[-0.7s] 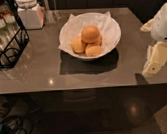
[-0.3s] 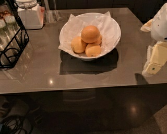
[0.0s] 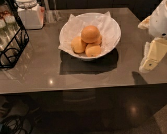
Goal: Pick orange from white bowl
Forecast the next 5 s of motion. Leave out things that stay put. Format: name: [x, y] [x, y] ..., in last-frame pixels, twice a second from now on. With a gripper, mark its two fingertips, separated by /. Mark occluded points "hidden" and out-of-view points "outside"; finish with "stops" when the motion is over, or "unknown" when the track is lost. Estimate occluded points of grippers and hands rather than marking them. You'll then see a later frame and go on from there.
robot gripper: [142, 71]/[139, 26] [136, 64]/[132, 22] [128, 56]/[126, 20] [119, 50]/[120, 19] [110, 46]/[111, 19] [104, 45]/[105, 21] [97, 44]/[98, 22] [92, 45]/[93, 24] [89, 45]/[91, 26] [87, 44]/[89, 27] [86, 42]/[89, 27]

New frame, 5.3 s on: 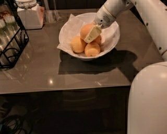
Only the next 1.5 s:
large orange: [89, 32] [97, 32] [106, 32] [111, 32]
robot gripper: [86, 42]/[89, 27] [93, 43]/[97, 25] [100, 44]/[105, 24] [105, 44]/[110, 23]

